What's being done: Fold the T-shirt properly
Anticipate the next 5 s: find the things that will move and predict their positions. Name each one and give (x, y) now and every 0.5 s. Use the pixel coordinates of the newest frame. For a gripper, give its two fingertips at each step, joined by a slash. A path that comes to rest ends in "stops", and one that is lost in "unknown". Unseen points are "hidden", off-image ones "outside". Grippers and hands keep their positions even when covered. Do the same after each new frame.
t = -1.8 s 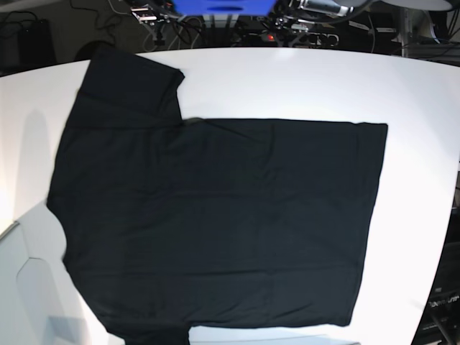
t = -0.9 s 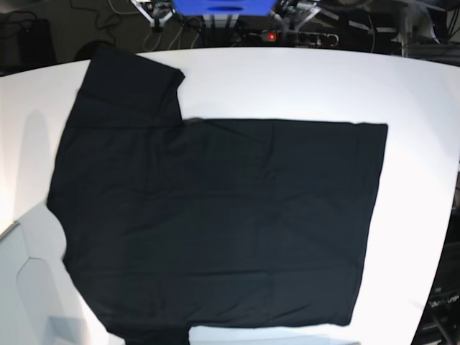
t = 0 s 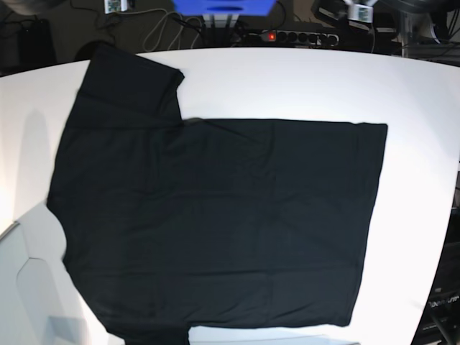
black T-shirt: (207, 211) (207, 211) (207, 211) (207, 211) (207, 211) (209, 210) (210, 209) (210, 209) (211, 208) (211, 207) (212, 223)
robot's left gripper: (336, 14)/(336, 14) (382, 70)/(376, 70) (403, 109)/(380, 114) (404, 125)/(383, 133) (390, 127)/(370, 134) (381, 130)/(380, 130) (381, 129)/(380, 129) (382, 128)/(381, 128) (382, 127)/(381, 127) (382, 126)/(381, 126) (384, 136)/(383, 136)
robot's right gripper: (131, 8)/(129, 8) (119, 46)/(112, 47) (125, 64)/(104, 66) (123, 68)/(101, 70) (123, 65)/(102, 67) (113, 72)/(92, 73) (102, 88)/(82, 88) (100, 83)/(80, 83) (107, 82)/(100, 83) (83, 98)/(81, 98) (72, 135)/(71, 135)

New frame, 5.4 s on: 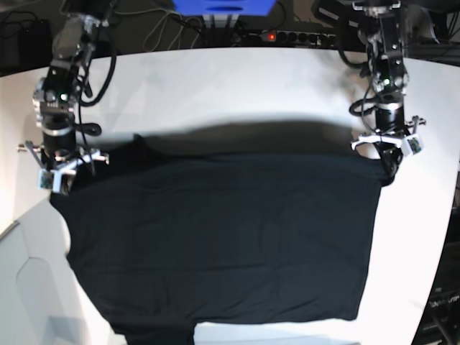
black T-shirt: (213, 239) (216, 245) (218, 251) (219, 254) (219, 254) (219, 254) (218, 253) (216, 252) (214, 244) (215, 227) (215, 213)
robot's left gripper: (389, 170)/(388, 170) (387, 211)/(386, 211) (385, 213)/(384, 213) (387, 225)/(386, 226) (401, 219)/(377, 233) (401, 181)/(379, 196) (389, 185)/(379, 192) (378, 190)/(377, 191) (381, 186)/(380, 186) (397, 175)/(396, 176) (400, 149)/(398, 150)
robot's right gripper: (67, 191)/(66, 191) (70, 242)/(69, 242) (94, 269)/(92, 268) (92, 265)/(91, 265) (106, 266)/(85, 265) (98, 253)/(75, 254) (61, 216)/(40, 212) (58, 199)/(40, 196) (50, 185)/(48, 185) (40, 188)/(38, 188) (41, 159)/(39, 159)

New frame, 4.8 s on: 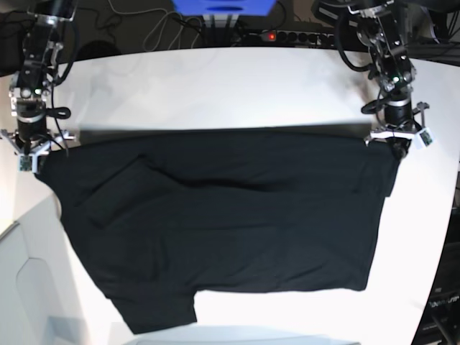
black T-shirt: (215, 216) (216, 209) (217, 229) (217, 217) (217, 195) (217, 174) (217, 163) stops
robot's left gripper: (400, 158)/(399, 159) (403, 154)/(402, 154) (403, 200)/(402, 201) (418, 196)/(416, 197) (407, 137)/(405, 138) (402, 101)/(401, 102) (401, 88)/(400, 89) (402, 81)/(391, 88) (430, 128)/(411, 143) (422, 183)/(403, 198) (419, 195)/(403, 211)
robot's right gripper: (39, 173)/(37, 173) (41, 160)/(39, 160) (34, 217)/(32, 217) (36, 198)/(34, 198) (51, 135)/(49, 135) (41, 112)/(39, 113) (44, 99)/(42, 100) (52, 99)/(36, 103) (60, 188)/(37, 190) (93, 245)/(73, 244) (102, 239)/(83, 237)

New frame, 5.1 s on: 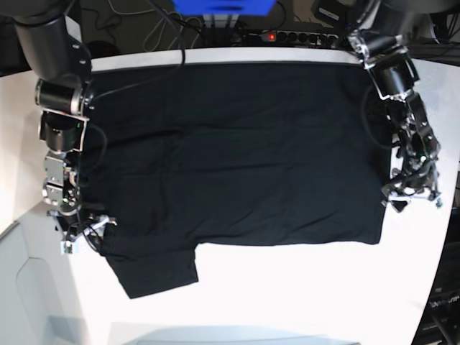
black T-shirt: (217, 162) (217, 162) (216, 162) (216, 162) (216, 162) (219, 153) (220, 138) (219, 132) stops
robot's left gripper: (416, 196)/(398, 210) (400, 217)/(380, 227) (388, 220)/(366, 228) (363, 227)/(362, 227) (357, 224)/(356, 224) (374, 228)/(373, 228) (384, 191)/(382, 191) (385, 165)/(369, 169) (405, 185)/(388, 192) (395, 185)/(379, 191) (381, 193)/(381, 193)
robot's right gripper: (102, 238)/(84, 235) (92, 232)/(90, 232) (93, 232)/(91, 232) (93, 232)/(92, 232) (95, 235)/(94, 235) (85, 240)/(83, 240) (71, 192)/(69, 192) (72, 188)/(70, 189) stops

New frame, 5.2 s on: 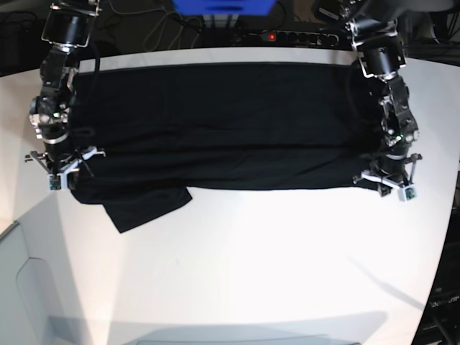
black T-shirt: (219, 132) (220, 133) (224, 138) (221, 131) (219, 123) (217, 117) stops
robot's left gripper: (382, 195)/(382, 195) (393, 199)/(393, 199) (413, 198)/(412, 198) (418, 166)/(417, 166) (402, 149)/(402, 149) (405, 152)/(404, 152) (405, 152)/(405, 152) (410, 139)/(394, 145) (400, 130)/(384, 136) (404, 118)/(387, 122) (414, 125)/(397, 130)
robot's right gripper: (75, 188)/(74, 188) (72, 200)/(70, 200) (63, 197)/(61, 197) (64, 160)/(63, 161) (78, 130)/(76, 131) (80, 118)/(78, 118) (79, 115)/(75, 117) (69, 128)/(50, 132) (71, 168)/(52, 172) (94, 186)/(75, 192) (100, 178)/(83, 182)

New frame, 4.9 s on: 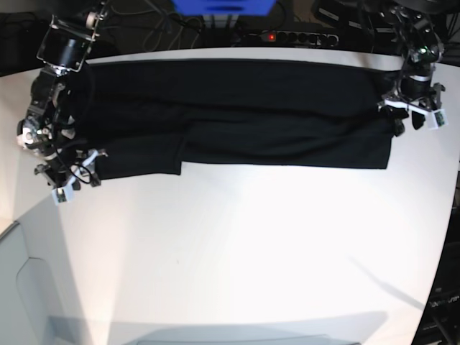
robot's left gripper: (414, 127)/(396, 132) (413, 124)/(396, 129) (423, 124)/(407, 130) (429, 148)/(413, 154) (427, 154)/(411, 161) (412, 158)/(396, 164) (406, 149)/(390, 155) (408, 131)/(390, 135) (393, 121)/(377, 126) (400, 126)/(383, 130) (399, 125)/(383, 130)
robot's right gripper: (98, 184)/(81, 188) (116, 175)/(100, 181) (102, 180)/(101, 180) (69, 139)/(68, 139) (85, 92)/(83, 93) (71, 100)/(70, 100) (63, 123)/(61, 123) (86, 116)/(75, 115) (89, 119)/(72, 117) (72, 136)/(53, 134) (72, 147)/(56, 144)

